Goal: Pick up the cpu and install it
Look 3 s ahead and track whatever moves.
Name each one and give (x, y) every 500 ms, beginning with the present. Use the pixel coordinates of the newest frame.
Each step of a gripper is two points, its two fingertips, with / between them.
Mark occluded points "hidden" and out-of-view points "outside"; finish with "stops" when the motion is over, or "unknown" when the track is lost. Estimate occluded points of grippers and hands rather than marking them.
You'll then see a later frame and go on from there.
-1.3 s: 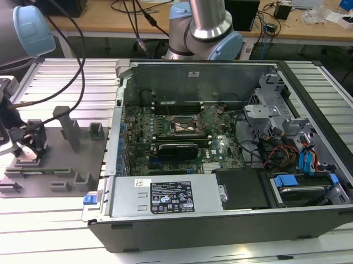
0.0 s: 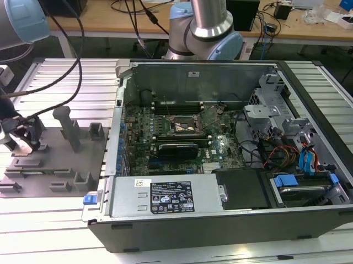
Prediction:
square silver CPU: (21, 147) (18, 144) (15, 140) (12, 137) (9, 133) (6, 129) (3, 125)
gripper: (36, 149)/(17, 149) (34, 145)/(15, 146) (31, 142)/(11, 142) (29, 138)/(8, 138) (26, 135)/(6, 135) (23, 130)/(2, 131) (20, 125)/outside

